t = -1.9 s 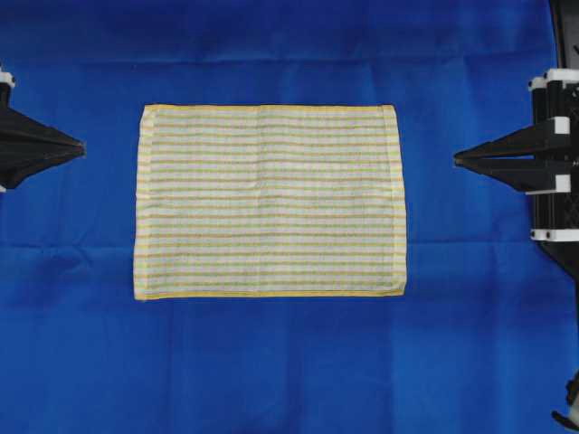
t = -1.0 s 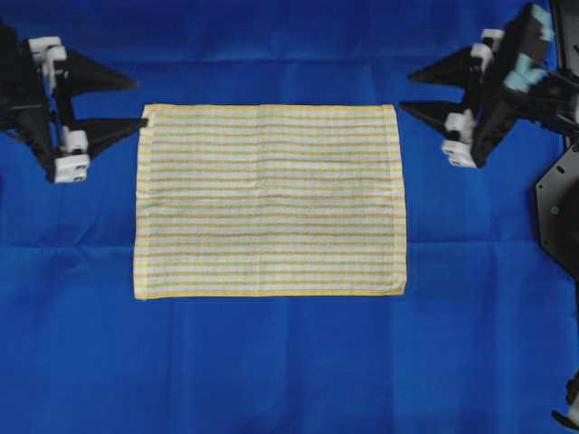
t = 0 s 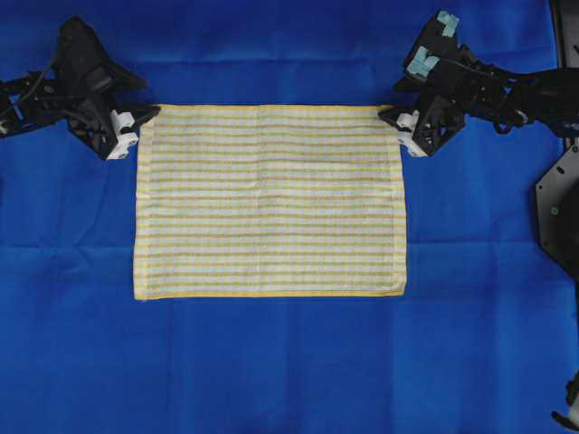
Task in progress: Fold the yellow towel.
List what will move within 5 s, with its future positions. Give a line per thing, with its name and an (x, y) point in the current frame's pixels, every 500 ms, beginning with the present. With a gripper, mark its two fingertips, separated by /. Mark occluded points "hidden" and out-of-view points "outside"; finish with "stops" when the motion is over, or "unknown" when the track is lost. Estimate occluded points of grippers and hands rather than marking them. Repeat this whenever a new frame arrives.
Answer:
yellow striped towel: (271, 202) (271, 194) (271, 186) (271, 183) (271, 210) (270, 222) (270, 229) stops
robot's left gripper: (142, 86)/(158, 113) (151, 99)/(154, 103) (149, 86)/(152, 91) (149, 90)/(151, 95) (151, 163)/(152, 169) (142, 227)/(142, 233) (141, 235)/(141, 240) (145, 216)/(143, 262) (150, 172)/(154, 211) (154, 166)/(159, 204) (153, 174)/(157, 201)
robot's right gripper: (380, 116)/(402, 86) (388, 105)/(393, 99) (393, 93)/(398, 88) (395, 90)/(400, 84) (397, 155)/(400, 148) (399, 225)/(400, 217) (400, 235)/(401, 226) (393, 260)/(400, 211) (388, 211)/(403, 167) (385, 199)/(404, 158) (383, 201)/(401, 165)

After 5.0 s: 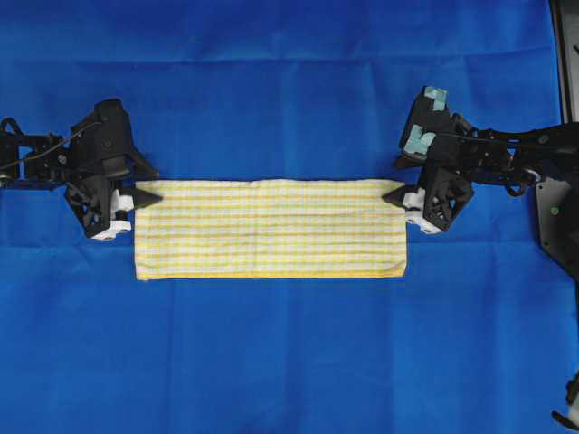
yellow striped towel: (270, 229) (270, 227) (271, 204) (272, 186) (274, 179) (290, 169) (314, 157) (336, 154) (352, 154) (356, 154) (314, 158)
robot's left gripper: (153, 175)/(157, 200) (151, 187)/(152, 191) (153, 176)/(154, 181) (137, 161)/(137, 167) (143, 182)/(143, 188) (182, 243)/(181, 249) (277, 283)/(276, 290) (341, 288)/(340, 294) (367, 280)/(366, 287) (373, 285)/(372, 291) (312, 274)/(311, 280)
robot's right gripper: (383, 201)/(401, 166) (390, 186)/(393, 180) (394, 176)/(397, 170) (413, 169)/(415, 162) (401, 149)/(404, 142) (377, 76)/(382, 70) (344, 34)/(348, 28) (331, 24)/(335, 17) (348, 15)/(353, 9) (352, 19)/(356, 13) (290, 19)/(294, 12)

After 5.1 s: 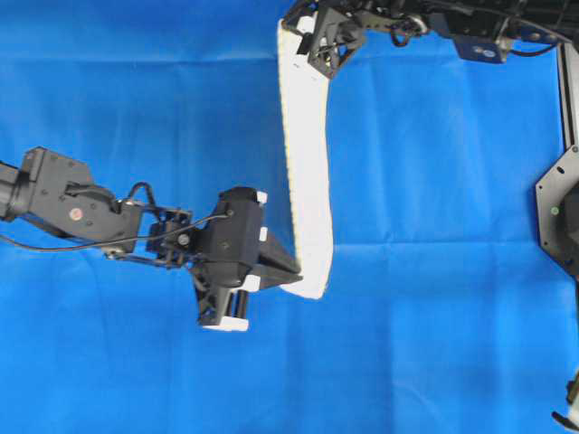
yellow striped towel: (306, 159) (299, 160) (282, 170) (270, 177) (270, 177) (270, 177) (270, 177) (270, 177) (270, 172) (270, 162) (270, 152)
robot's left gripper: (303, 274)/(303, 280) (291, 279)/(290, 284) (278, 261)/(271, 311) (225, 237)/(219, 285) (202, 154)/(204, 202) (201, 127)/(207, 172) (200, 49)/(223, 91) (211, 26)/(237, 61) (222, 36)/(232, 49) (229, 37)/(233, 42) (233, 19)/(236, 24)
robot's right gripper: (284, 20)/(288, 13) (272, 27)/(276, 20) (261, 45)/(286, 4) (298, 47)/(323, 6) (337, 103)/(355, 55) (333, 108)/(351, 60) (311, 56)/(340, 19) (297, 59)/(327, 28) (307, 53)/(317, 45) (307, 50)/(314, 45) (309, 30)/(316, 25)

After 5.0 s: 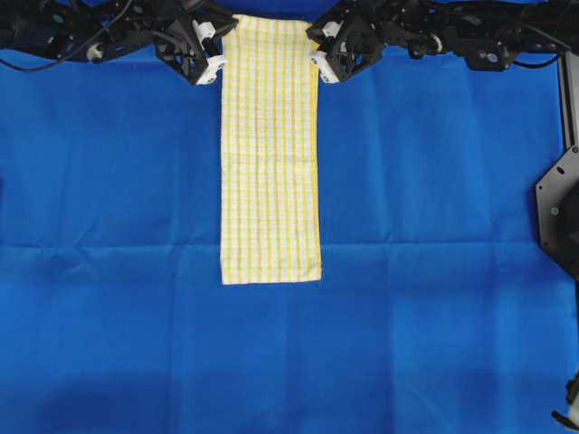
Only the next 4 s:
yellow striped towel: (270, 152) (270, 172) (270, 198) (270, 210) (270, 214) (270, 218) stops
robot's left gripper: (233, 19)/(237, 24) (235, 57)/(239, 63) (233, 158)/(234, 165) (229, 243)/(228, 251) (226, 256)/(225, 263) (232, 240)/(230, 267) (218, 230)/(213, 265) (152, 204)/(145, 242) unknown
robot's right gripper: (309, 31)/(316, 25) (313, 63)/(319, 57) (314, 146)/(319, 138) (313, 225)/(316, 216) (312, 241)/(315, 232) (308, 248)/(314, 231) (309, 261)/(319, 212) (399, 241)/(396, 186) unknown

